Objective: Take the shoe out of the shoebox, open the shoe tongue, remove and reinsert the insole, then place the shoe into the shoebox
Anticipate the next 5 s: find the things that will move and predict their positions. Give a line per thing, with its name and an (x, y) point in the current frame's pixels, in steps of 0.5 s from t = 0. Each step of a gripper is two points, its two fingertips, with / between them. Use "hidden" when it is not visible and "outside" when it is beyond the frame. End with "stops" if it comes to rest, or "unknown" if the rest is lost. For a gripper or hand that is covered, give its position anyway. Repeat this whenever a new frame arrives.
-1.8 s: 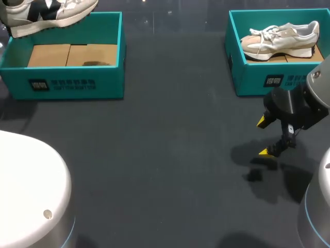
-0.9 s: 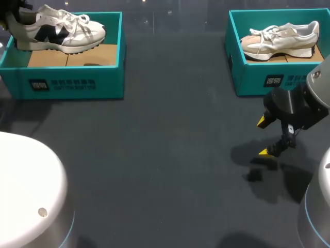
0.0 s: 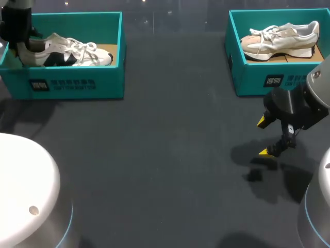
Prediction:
white sneaker with black logo: (65, 54) (67, 61) (68, 65) stops
robot's left gripper: (21, 57)/(17, 56) (25, 67)/(20, 66) (27, 73)/(23, 72) (30, 73)/(20, 72) (39, 65)/(15, 62) (37, 45)/(10, 44) (25, 32)/outside (23, 30)/outside stops
robot's right gripper: (261, 156)/(259, 131) (261, 156)/(259, 131) (261, 156)/(259, 131) (261, 156)/(259, 131) (261, 156)/(259, 131) (261, 156)/(259, 131) (261, 156)/(259, 131) (262, 154)/(260, 128) (264, 101)/(275, 81) (267, 85)/(279, 65) (274, 44)/(296, 31)

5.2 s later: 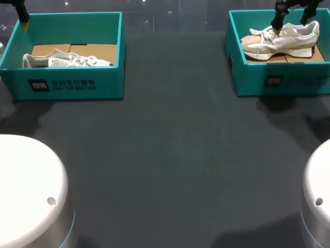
robot's right gripper: (276, 35)/(300, 26) (276, 24)/(305, 18) (286, 13)/(315, 10) (293, 6)/(321, 2) (297, 6)/(322, 6) (301, 12)/(326, 12) (305, 24)/(326, 23) (309, 30)/(322, 29) (308, 36)/(323, 35) (308, 41)/(322, 40) (306, 44)/(320, 43)

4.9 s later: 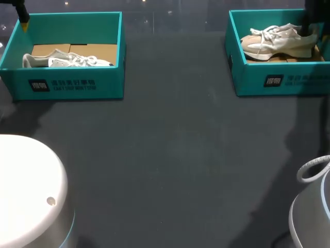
white and beige sneaker: (280, 42) (279, 43) (280, 35) (283, 21) (286, 7) (289, 0) (287, 0) (275, 6) (264, 16) (253, 33) (232, 72)
robot's right gripper: (306, 44)/(320, 42) (311, 44)/(316, 43) (312, 35)/(316, 35) (319, 21)/(324, 21) (329, 1)/outside outside outside (327, 1)/outside (313, 23)/(320, 23) (308, 34)/(314, 34) (287, 71)/(294, 71)

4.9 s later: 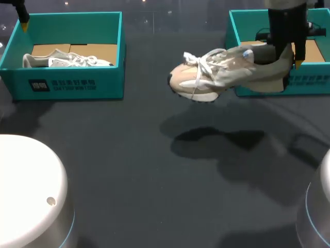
white and beige sneaker: (231, 72) (234, 73) (213, 115) (207, 123) (192, 143) (185, 151) (180, 157) (176, 159) stops
robot's right gripper: (287, 69)/(293, 68) (289, 72)/(296, 72) (269, 111)/(275, 111) (263, 117)/(270, 117) (245, 136)/(251, 136) (239, 145)/(245, 145) (232, 152)/(238, 152) (226, 157)/(231, 157) (221, 158)/(233, 158) (206, 143)/(238, 143) (214, 144)/(245, 133)

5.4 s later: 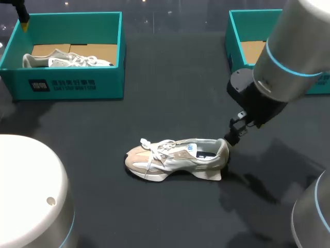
robot's right gripper: (228, 146)/(252, 129) (265, 150)/(272, 130) (279, 149)/(273, 130) (286, 160)/(281, 138) (287, 156)/(284, 134) (284, 165)/(283, 139) (279, 163)/(278, 138) (274, 165)/(275, 139) (258, 164)/(260, 139) (246, 163)/(249, 138) (238, 165)/(241, 140)

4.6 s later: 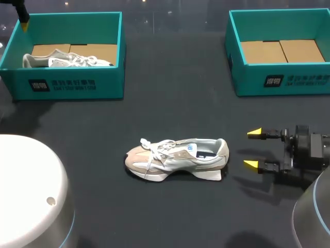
robot's right gripper: (244, 163)/(247, 139) (237, 165)/(239, 141) (234, 172)/(236, 147) (232, 173)/(235, 148) (233, 173)/(235, 150) (232, 173)/(234, 150) (225, 174)/(226, 150) (218, 173)/(220, 149) (213, 174)/(214, 150) (209, 175)/(210, 151) (206, 173)/(207, 152)

